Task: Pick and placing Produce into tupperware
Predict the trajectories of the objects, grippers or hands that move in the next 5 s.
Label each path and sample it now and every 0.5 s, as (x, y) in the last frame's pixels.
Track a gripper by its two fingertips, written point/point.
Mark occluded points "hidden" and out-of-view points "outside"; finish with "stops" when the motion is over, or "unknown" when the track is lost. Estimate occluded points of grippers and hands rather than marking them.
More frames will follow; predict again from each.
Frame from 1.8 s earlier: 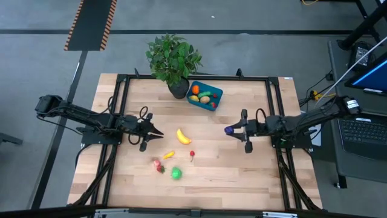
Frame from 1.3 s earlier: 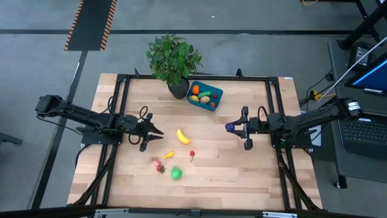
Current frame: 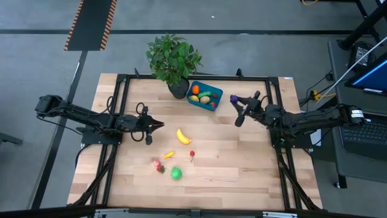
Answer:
purple toy eggplant: (233, 99) (231, 101) (222, 104) (218, 98) (214, 93) (212, 90) (212, 93) (211, 95) (211, 95) hidden (212, 99)
robot's right gripper: (230, 101)/(233, 97) (228, 102)/(230, 98) (219, 106)/(220, 102) (219, 103)/(219, 99) (215, 95)/(215, 91) (211, 92)/(212, 89) (210, 96)/(211, 92) (212, 98)/(212, 95) (211, 99)/(212, 95) (210, 99)/(211, 93) (211, 95)/(213, 90)

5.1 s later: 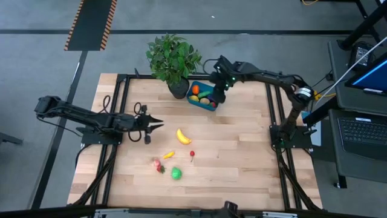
robot's left gripper: (164, 122)/(164, 125) (160, 130)/(160, 131) (159, 132)/(159, 132) (159, 129)/(159, 135) (159, 127)/(159, 137) (159, 126)/(159, 135) (164, 120)/(165, 129) (174, 125)/(173, 135) (180, 131)/(175, 140) stops
robot's right gripper: (212, 96)/(214, 90) (214, 109)/(215, 102) (214, 117)/(214, 109) (214, 116)/(214, 108) (214, 117)/(214, 109) (214, 117)/(215, 110) stops

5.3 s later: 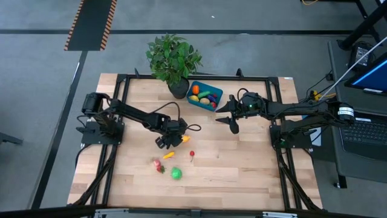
yellow toy banana: (182, 136) (182, 135) (182, 135) (181, 133) (181, 127) (180, 121) (180, 120) (182, 126) (187, 128) (192, 128) (192, 129)
robot's left gripper: (181, 134)/(174, 140) (183, 134)/(177, 141) (181, 136)/(179, 140) (181, 133)/(180, 138) (184, 121)/(184, 126) (183, 116)/(183, 121) (180, 120)/(180, 125) (183, 127)/(182, 132) (187, 128)/(186, 133) (194, 127)/(192, 133) (194, 128)/(193, 133)
robot's right gripper: (216, 120)/(216, 112) (216, 120)/(216, 112) (216, 120)/(216, 112) (216, 120)/(216, 112) (216, 120)/(216, 112) (216, 121)/(216, 113) (215, 123)/(214, 115) (217, 127)/(214, 118) (211, 131)/(208, 122) (203, 132)/(199, 123) (194, 132)/(191, 123)

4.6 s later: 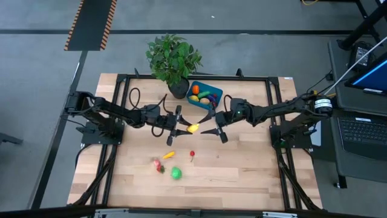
robot's right gripper: (201, 133)/(198, 124) (194, 133)/(190, 124) (193, 134)/(189, 125) (193, 134)/(189, 125) (193, 135)/(190, 126) (193, 135)/(190, 126) (194, 137)/(189, 124) (193, 136)/(188, 122) (193, 138)/(188, 124) stops

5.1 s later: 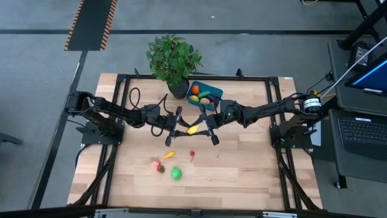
yellow toy banana: (192, 130) (192, 130) (193, 131) (193, 131) (197, 126) (205, 117) (212, 109) (214, 102) (216, 94) stops
robot's left gripper: (193, 129)/(192, 135) (193, 130)/(192, 135) (194, 129)/(191, 137) (194, 129)/(191, 138) (193, 126)/(189, 138) (185, 126)/(181, 137) (181, 124)/(178, 135) stops
robot's right gripper: (192, 134)/(189, 128) (192, 135)/(190, 129) (192, 135)/(190, 130) (192, 136)/(190, 130) (196, 133)/(194, 128) (201, 123)/(199, 118) (211, 113)/(210, 108) (212, 108)/(212, 103) (213, 96)/(214, 92) (213, 100)/(214, 95) (212, 102)/(212, 97)

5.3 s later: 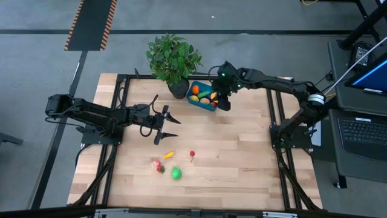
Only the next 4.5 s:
robot's left gripper: (181, 124)/(178, 135) (180, 125)/(178, 136) (180, 125)/(177, 136) (180, 125)/(177, 136) (180, 125)/(177, 136) (180, 122)/(178, 133) (171, 128)/(168, 139) (168, 136)/(164, 147) (169, 131)/(167, 142) (165, 138)/(165, 148)
robot's right gripper: (213, 100)/(213, 96) (211, 94)/(212, 90) (208, 96)/(208, 92) (209, 99)/(209, 96) (207, 100)/(208, 93) (213, 96)/(215, 89) (213, 111)/(213, 102) (215, 128)/(212, 119) (215, 131)/(213, 121) (216, 132)/(214, 122)

